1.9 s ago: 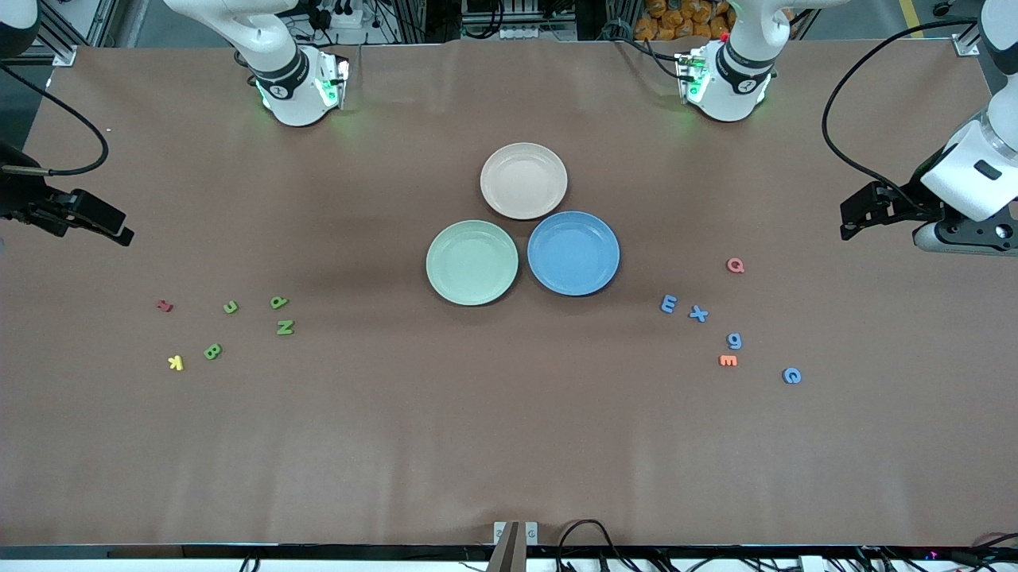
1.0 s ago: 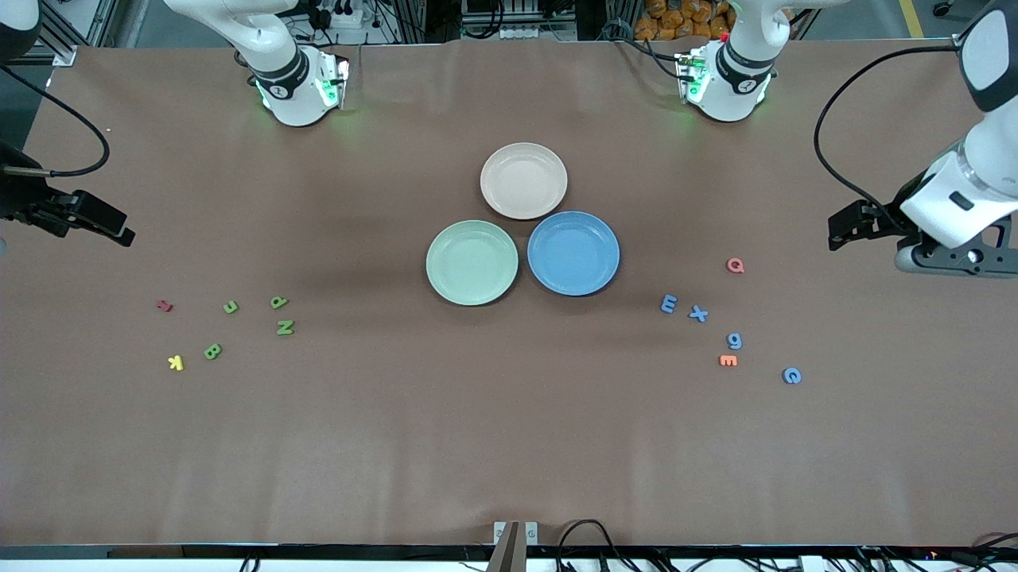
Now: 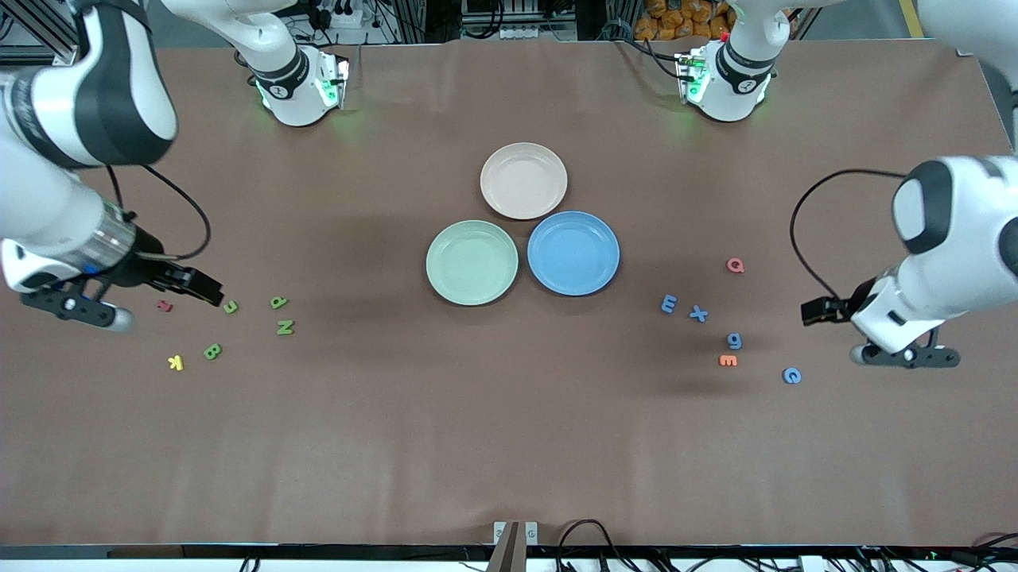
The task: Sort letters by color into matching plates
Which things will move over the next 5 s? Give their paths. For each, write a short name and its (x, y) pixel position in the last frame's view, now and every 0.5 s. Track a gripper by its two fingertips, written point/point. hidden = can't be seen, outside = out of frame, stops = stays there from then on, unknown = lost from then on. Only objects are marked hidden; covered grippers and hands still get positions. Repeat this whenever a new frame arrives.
robot's left gripper: (807, 322)/(859, 324) (786, 353)/(833, 355) (791, 370)/(837, 371) (789, 371)/(834, 372) (783, 369)/(826, 370) (779, 370)/(818, 371) (778, 372)/(815, 373) (773, 376)/(810, 378) (773, 378)/(807, 380) (777, 379)/(808, 381) (782, 380)/(806, 382)
robot's right gripper: (168, 286)/(218, 300) (212, 313)/(256, 325) (240, 312)/(281, 323) (254, 328)/(293, 340) (259, 328)/(297, 338) (267, 325)/(306, 332) (263, 327)/(303, 332) (265, 329)/(305, 334) (263, 327)/(302, 332) (267, 328)/(305, 332) (280, 333)/(296, 334)

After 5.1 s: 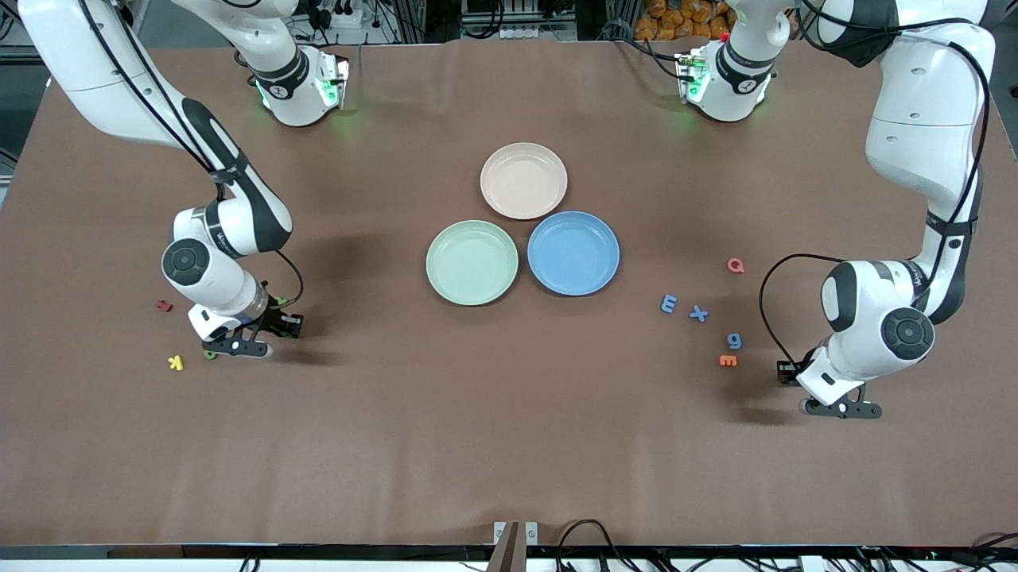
robot's left gripper: (783, 381)/(804, 382) (786, 383)/(802, 384) (783, 386)/(800, 387) (772, 368)/(790, 370) (744, 349)/(762, 350) (699, 324)/(716, 324) (661, 304)/(678, 303) (614, 282)/(631, 281) (599, 276)/(616, 274) (575, 270)/(591, 268) (567, 267)/(583, 265)
robot's right gripper: (281, 333)/(295, 334) (284, 331)/(298, 332) (318, 320)/(333, 322) (387, 292)/(402, 293) (446, 258)/(461, 260) (448, 256)/(471, 259) (415, 271)/(456, 277) (343, 303)/(383, 312) (277, 315)/(316, 326) (238, 316)/(276, 328) (236, 302)/(275, 312)

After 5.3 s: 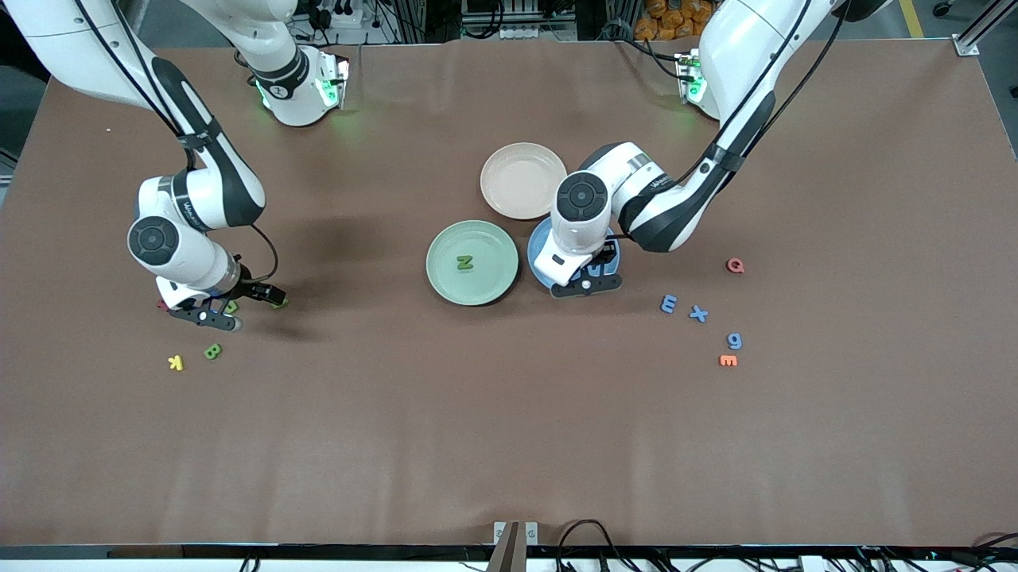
green letter P: (278, 302) (278, 302) (278, 302) (278, 302) (278, 302) (278, 302) (278, 302) (278, 302) (284, 301) (335, 292) hidden
robot's left gripper: (560, 270)/(590, 265) (556, 276)/(598, 269) (589, 298)/(634, 293) (635, 313)/(681, 312) (648, 312)/(692, 312) (638, 299)/(680, 302) (650, 297)/(692, 300) (652, 296)/(693, 304) (644, 293)/(684, 302) stops
robot's right gripper: (238, 291)/(277, 301) (251, 296)/(290, 304) (256, 294)/(295, 302) (264, 293)/(301, 300) (261, 293)/(298, 300) (262, 295)/(298, 303) (269, 299)/(294, 305) (273, 302)/(287, 305) (274, 301)/(288, 304) (325, 293)/(340, 296) (390, 269)/(405, 272)

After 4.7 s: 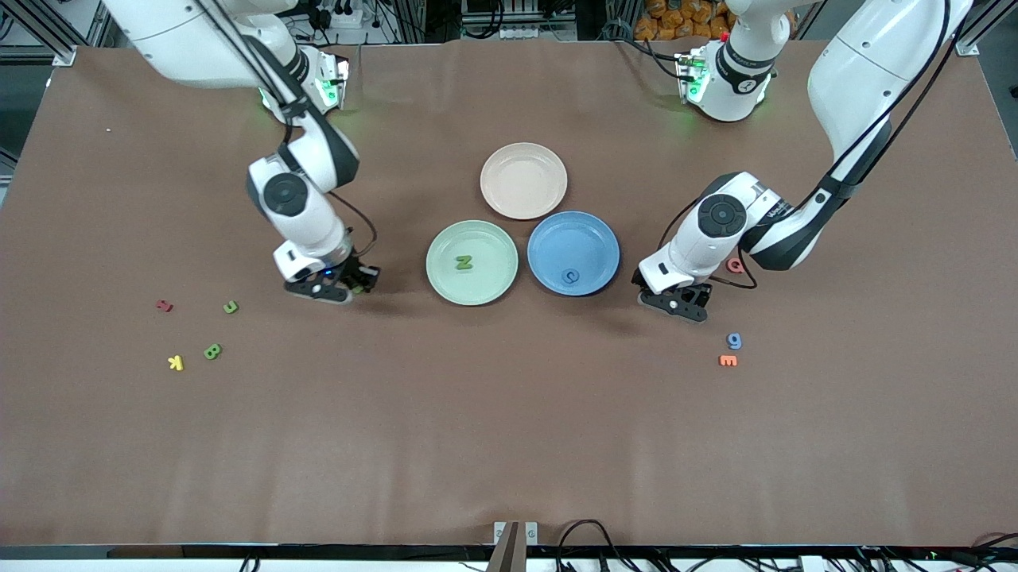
green letter P: (359, 288) hidden hidden (463, 250) stops
robot's left gripper: (642, 292)/(682, 305) (644, 293)/(683, 308) (647, 294)/(683, 308) (647, 298)/(678, 310) (656, 305)/(669, 310) (657, 306)/(668, 310) (653, 305)/(665, 309) (640, 300)/(653, 302) (615, 288)/(628, 290) (578, 263)/(591, 264) (563, 253)/(577, 253)
robot's right gripper: (351, 286)/(366, 289) (412, 259)/(427, 262) (453, 244)/(468, 247) (448, 251)/(475, 259) (402, 275)/(440, 286) (322, 310)/(360, 323) (249, 320)/(285, 335) (198, 317)/(234, 331) (204, 311)/(239, 323) (210, 302)/(245, 315) (214, 301)/(245, 312)

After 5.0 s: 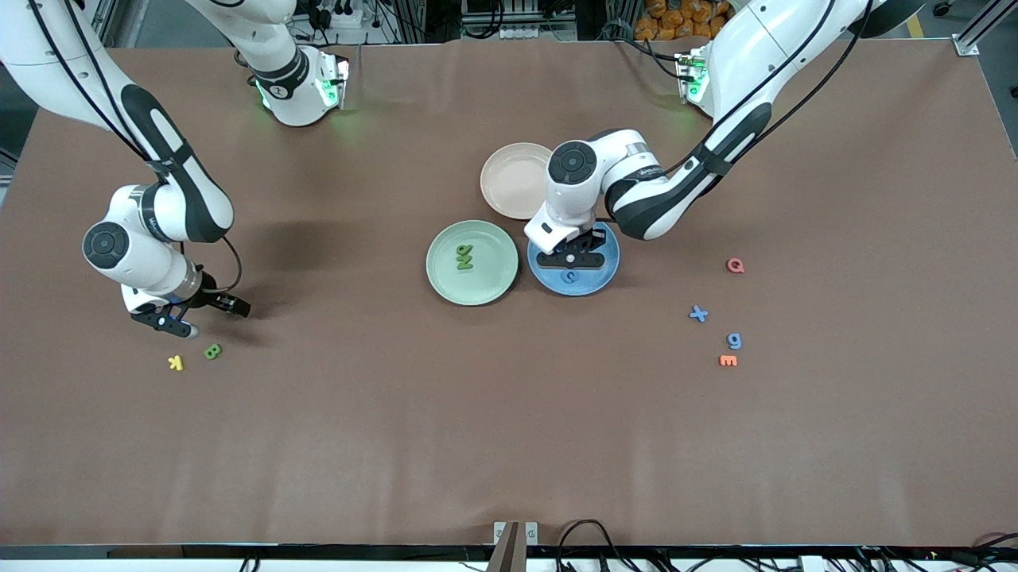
robot's left gripper: (563, 252)/(576, 253) (552, 255)/(591, 255) (568, 268)/(609, 269) (615, 288)/(658, 295) (638, 294)/(680, 305) (661, 300)/(703, 314) (681, 305)/(722, 321) stops
robot's right gripper: (213, 301)/(245, 312) (220, 305)/(238, 311) (222, 307)/(234, 310) (240, 309)/(253, 312) (311, 306)/(324, 309) (390, 284)/(403, 286) (446, 259)/(459, 261) (453, 257)/(475, 261) (420, 275)/(459, 284) (333, 318)/(372, 330) (248, 334)/(286, 348)

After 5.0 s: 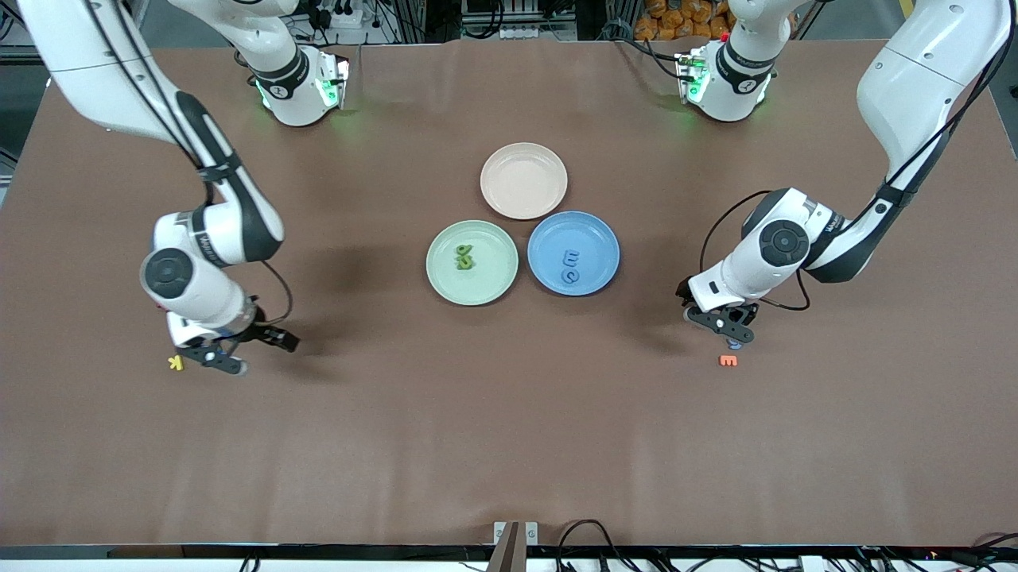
robot's left gripper: (685, 304)/(724, 320) (683, 303)/(722, 320) (680, 303)/(718, 321) (679, 303)/(716, 320) (681, 306)/(711, 320) (689, 312)/(703, 319) (689, 313)/(703, 320) (687, 317)/(702, 324) (664, 310)/(679, 316) (634, 298)/(650, 301) (602, 284)/(618, 285)
robot's right gripper: (254, 334)/(292, 347) (200, 335)/(238, 348) (189, 346)/(226, 359) (188, 347)/(224, 360) (187, 348)/(219, 360) (197, 348)/(228, 359) (200, 350)/(225, 359) (205, 354)/(216, 357) (213, 355)/(224, 358) (262, 350)/(274, 353) (360, 322)/(373, 323)

